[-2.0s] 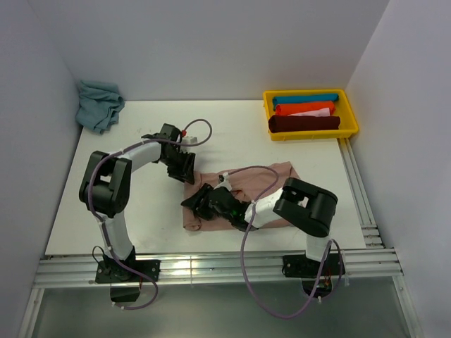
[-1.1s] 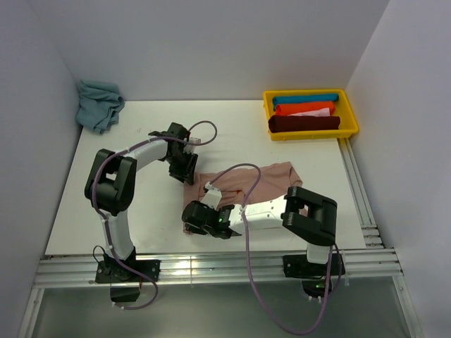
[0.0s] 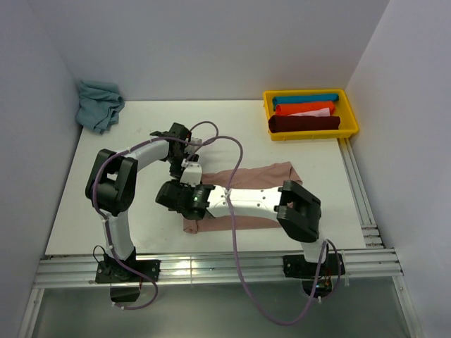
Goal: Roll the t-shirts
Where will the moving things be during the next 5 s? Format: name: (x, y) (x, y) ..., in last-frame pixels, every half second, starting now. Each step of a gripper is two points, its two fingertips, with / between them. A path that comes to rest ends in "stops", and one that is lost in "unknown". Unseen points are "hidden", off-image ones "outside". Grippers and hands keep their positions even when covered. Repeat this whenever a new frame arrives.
dusty pink t-shirt: (245, 199) (245, 199) (245, 199) (242, 199) (235, 199) (230, 199) stops
robot's left gripper: (186, 182)/(193, 184) (186, 182)/(193, 184) (184, 181)/(194, 183) (181, 160)/(194, 161) (169, 164)/(181, 164) (167, 178)/(178, 178) (175, 181)/(177, 181) (176, 180)/(178, 180) (174, 176)/(183, 178) (172, 171)/(183, 172) (175, 183)/(182, 183)
robot's right gripper: (176, 201)/(189, 201) (180, 200)/(192, 199) (183, 202)/(196, 202) (191, 203)/(193, 203) (173, 202)/(175, 202) (175, 202)/(177, 203) (174, 199)/(183, 202) (180, 209)/(185, 210) (186, 214)/(186, 214) stops

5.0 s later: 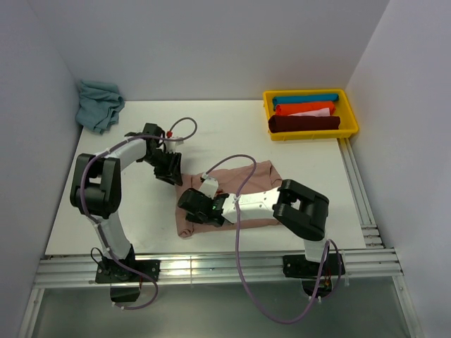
robot's left gripper: (175, 184)/(182, 184) (177, 183)/(183, 184) (176, 182)/(183, 183) (176, 181)/(183, 182) (175, 180)/(185, 182) (172, 161)/(185, 162) (170, 176)/(181, 176) (176, 181)/(184, 182) stops
robot's right gripper: (189, 214)/(189, 214) (189, 213)/(195, 214) (178, 201)/(185, 201) (177, 203)/(188, 202) (181, 206)/(189, 206) (183, 205)/(185, 206) (178, 201)/(180, 202) (175, 198)/(183, 202) (175, 212)/(186, 215) (179, 219)/(184, 220) (180, 226)/(183, 227)

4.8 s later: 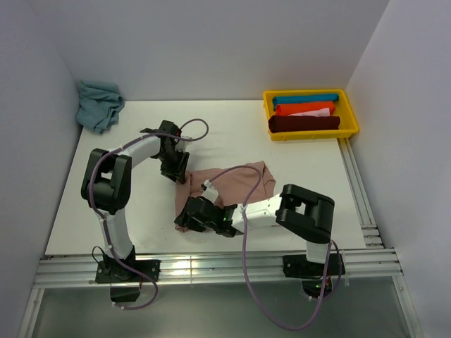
robot's left gripper: (177, 181)/(184, 182) (177, 181)/(184, 182) (177, 181)/(184, 182) (177, 181)/(184, 182) (177, 181)/(185, 182) (175, 178)/(188, 180) (164, 151)/(178, 152) (158, 166)/(172, 166) (169, 170)/(181, 171) (178, 172)/(187, 174) (176, 169)/(187, 172)
robot's right gripper: (176, 222)/(184, 224) (175, 230)/(185, 232) (167, 203)/(176, 203) (172, 196)/(181, 196) (174, 201)/(186, 201) (176, 203)/(188, 202) (184, 203)/(187, 203) (175, 202)/(177, 203) (181, 204)/(182, 205) (185, 205)/(186, 207) (189, 202)/(192, 204)

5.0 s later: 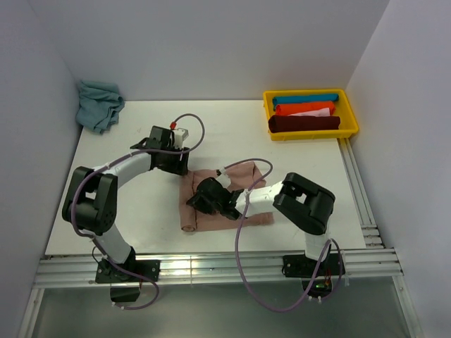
robot's left gripper: (175, 169)/(187, 172) (177, 166)/(188, 170) (180, 177)/(184, 179) (180, 176)/(185, 178) (180, 176)/(185, 178) (179, 176)/(185, 178) (178, 175)/(186, 178) (177, 153)/(189, 157) (165, 160)/(177, 162) (173, 174)/(183, 176) (179, 177)/(189, 181)
robot's right gripper: (189, 202)/(192, 204) (191, 202)/(192, 203) (190, 200)/(196, 204) (189, 202)/(199, 204) (173, 192)/(184, 193) (178, 198)/(191, 198) (178, 204)/(192, 203) (185, 204)/(188, 204) (180, 197)/(182, 198) (183, 198)/(185, 200) (186, 198)/(191, 202)

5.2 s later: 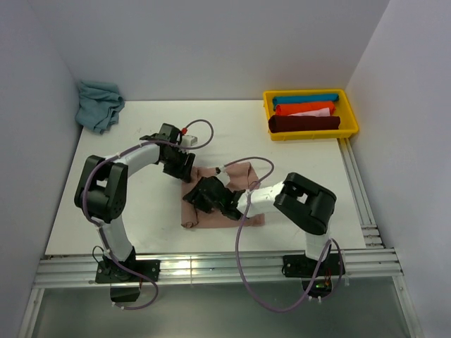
robot's left gripper: (180, 177)/(190, 181) (180, 177)/(190, 181) (180, 177)/(190, 181) (180, 177)/(190, 181) (180, 174)/(192, 179) (178, 150)/(192, 152) (165, 151)/(178, 151) (166, 170)/(178, 170) (178, 175)/(190, 178) (183, 176)/(195, 181) (185, 175)/(197, 180)
robot's right gripper: (184, 198)/(191, 202) (181, 203)/(193, 206) (171, 192)/(180, 193) (180, 200)/(190, 201) (182, 205)/(194, 205) (187, 206)/(194, 206) (181, 205)/(183, 205) (187, 205)/(188, 206) (192, 205)/(192, 205) (197, 202)/(199, 205) (187, 188)/(195, 191)

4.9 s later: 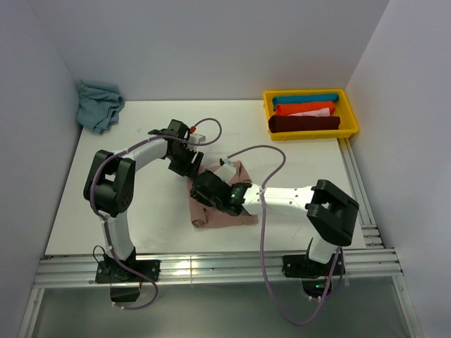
robot's left gripper: (185, 176)/(197, 180) (185, 175)/(197, 180) (186, 175)/(199, 180) (167, 155)/(185, 159) (154, 152)/(174, 154) (170, 165)/(186, 168) (181, 171)/(196, 175) (181, 171)/(196, 176) (181, 173)/(196, 177) (182, 172)/(197, 176) (184, 172)/(201, 176)
robot's right gripper: (192, 191)/(198, 194) (187, 196)/(195, 197) (189, 204)/(201, 204) (191, 206)/(203, 206) (190, 206)/(203, 207) (192, 206)/(204, 208) (198, 210)/(211, 211) (203, 212)/(210, 212) (207, 214)/(212, 215) (199, 213)/(204, 214) (196, 208)/(199, 210)

